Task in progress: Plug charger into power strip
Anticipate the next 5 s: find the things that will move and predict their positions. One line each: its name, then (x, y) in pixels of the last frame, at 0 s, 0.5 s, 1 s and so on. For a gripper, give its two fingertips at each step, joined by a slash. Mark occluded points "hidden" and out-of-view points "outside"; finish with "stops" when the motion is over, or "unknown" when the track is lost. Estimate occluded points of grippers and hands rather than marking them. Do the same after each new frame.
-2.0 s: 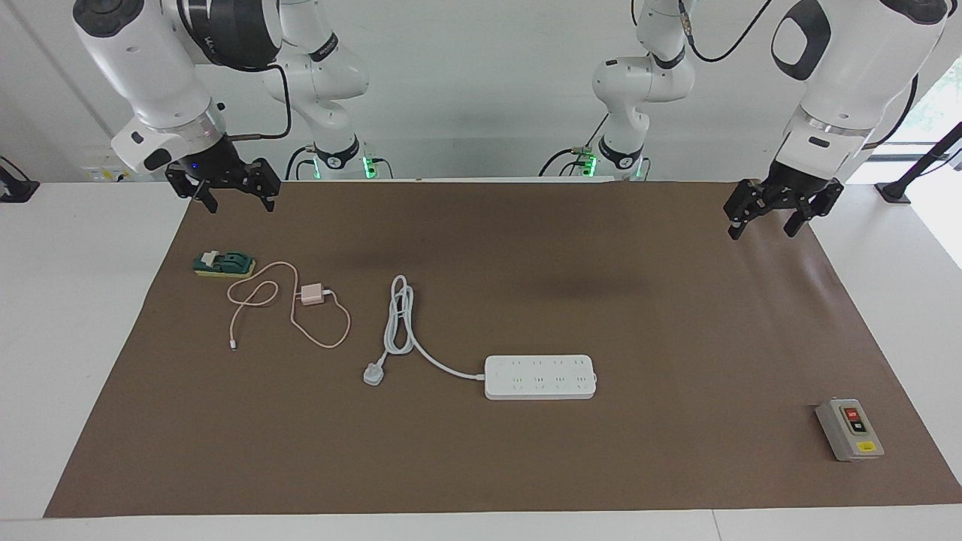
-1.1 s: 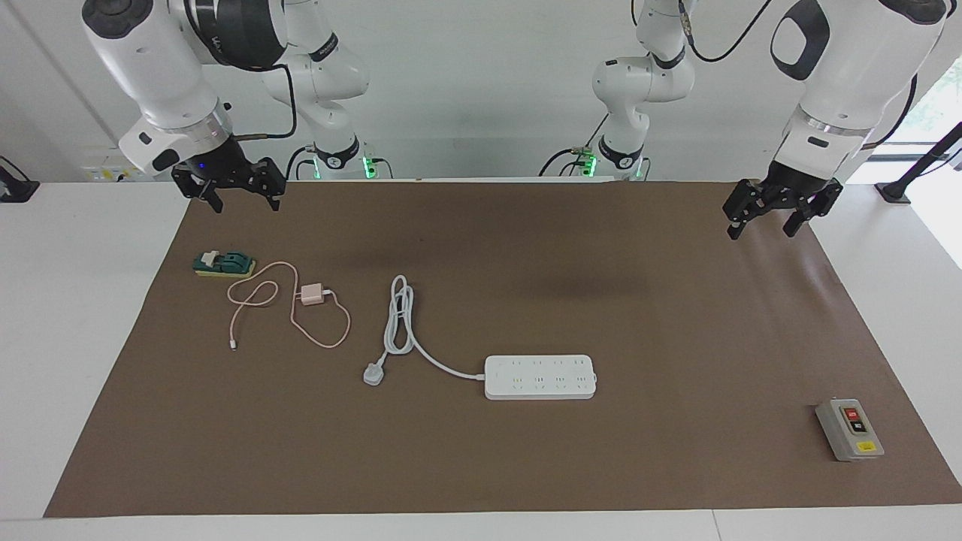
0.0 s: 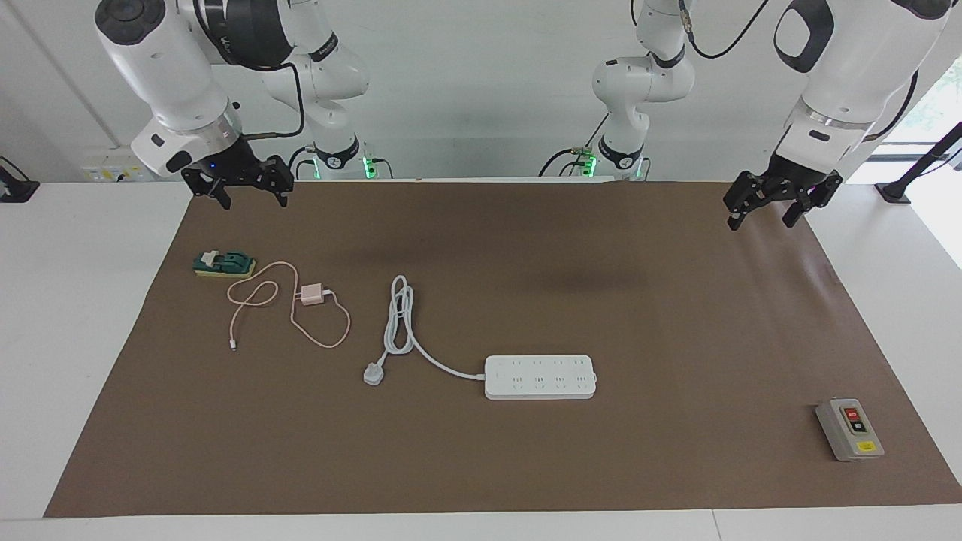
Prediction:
robot's left gripper: (739, 219)/(790, 215) (735, 209)/(786, 206) (729, 195)/(781, 192) (727, 201)/(778, 198) (719, 202)/(771, 200) (690, 225)/(738, 228) (653, 232)/(695, 240) (620, 236)/(647, 252) (604, 240)/(612, 261) (591, 238)/(586, 259) (566, 249)/(559, 272)
robot's right gripper: (230, 204)/(282, 202) (232, 205)/(284, 202) (239, 202)/(290, 200) (242, 195)/(290, 203) (258, 199)/(285, 226) (268, 223)/(273, 262) (288, 245)/(284, 284) (295, 252)/(301, 286) (297, 266)/(303, 299) stops

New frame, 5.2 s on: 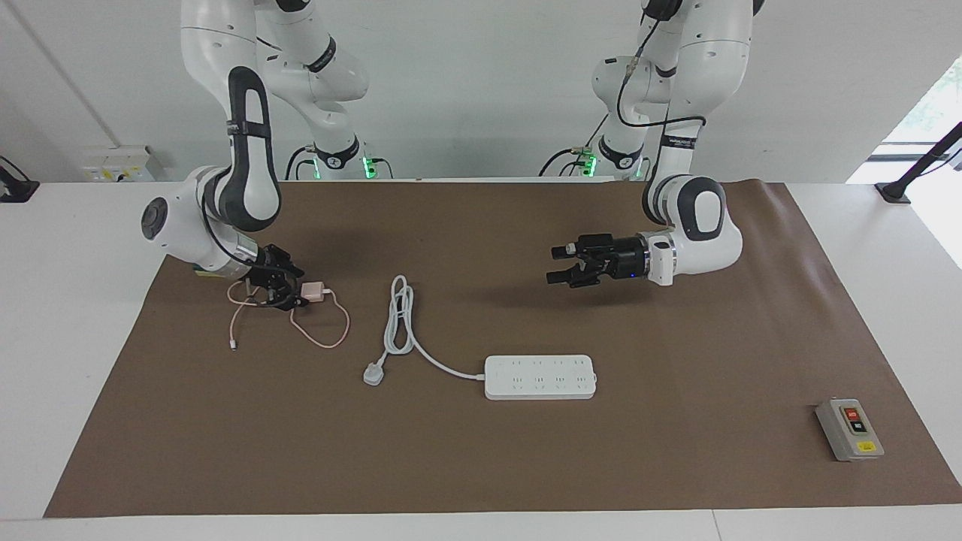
pink charger with cable: (311, 292) (314, 287) (317, 285) (340, 282) (401, 272) (436, 269) (480, 265) (503, 269) (516, 275) (531, 270) (531, 271)
robot's right gripper: (300, 274)/(305, 303) (305, 284)/(308, 300) (307, 281)/(309, 299) (344, 274)/(346, 292) (390, 265)/(392, 284) (443, 259)/(446, 278) (466, 258)/(469, 277) (488, 263)/(492, 281) (505, 269)/(509, 289) (516, 263)/(520, 282) (515, 264)/(520, 283)

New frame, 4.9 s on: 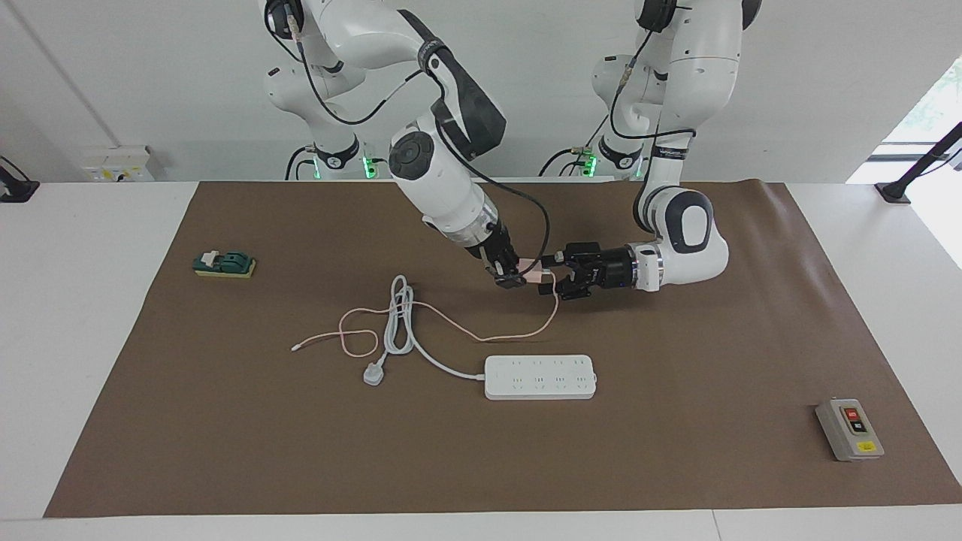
pink charger with cable: (531, 270) (531, 273) (532, 275) (533, 277) (541, 280) (566, 283) (617, 281) (664, 273) (696, 263) (720, 258) (733, 257)
robot's left gripper: (547, 265)/(543, 291) (538, 259)/(535, 286) (532, 261)/(530, 283) (528, 268)/(528, 277) (531, 268)/(531, 277) (559, 274)/(559, 284) (613, 276)/(617, 285) (655, 259)/(664, 266) (689, 252)/(701, 258) (718, 251)/(731, 251) (729, 251)/(744, 250)
robot's right gripper: (515, 264)/(520, 283) (516, 267)/(520, 285) (515, 267)/(520, 286) (516, 268)/(520, 286) (517, 267)/(522, 287) (503, 262)/(511, 300) (437, 258)/(452, 293) (352, 243)/(383, 269) (297, 223)/(340, 237) (267, 213)/(316, 220) (250, 202)/(299, 206)

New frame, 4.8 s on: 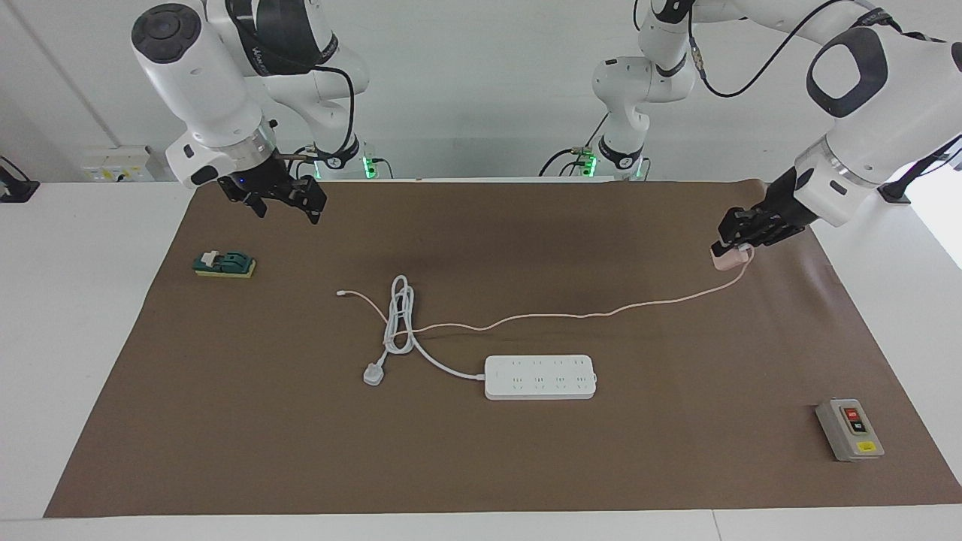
pink charger with cable: (729, 257) (738, 257) (690, 267) (607, 323) (608, 349) (602, 359) (595, 360) (586, 356) stops
robot's left gripper: (720, 250)/(733, 251) (720, 252)/(733, 249) (632, 287)/(640, 276) (602, 335)/(604, 322) (608, 362)/(607, 348) (599, 369)/(597, 356) (590, 368)/(589, 354) (584, 365)/(582, 352) stops

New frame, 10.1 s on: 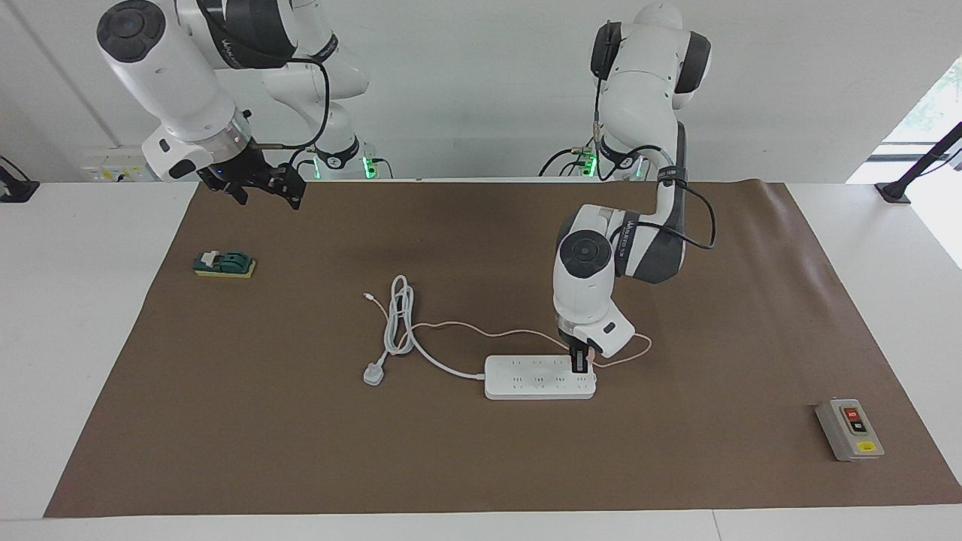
robot's left gripper: (579, 366)/(578, 352) (579, 365)/(578, 352) (579, 366)/(577, 353) (579, 366)/(577, 353) (596, 372)/(589, 334) (625, 358)/(624, 316) (697, 328)/(710, 289) (750, 278)/(785, 253) (747, 240)/(790, 231) (740, 219)/(784, 214) (724, 220)/(770, 216)

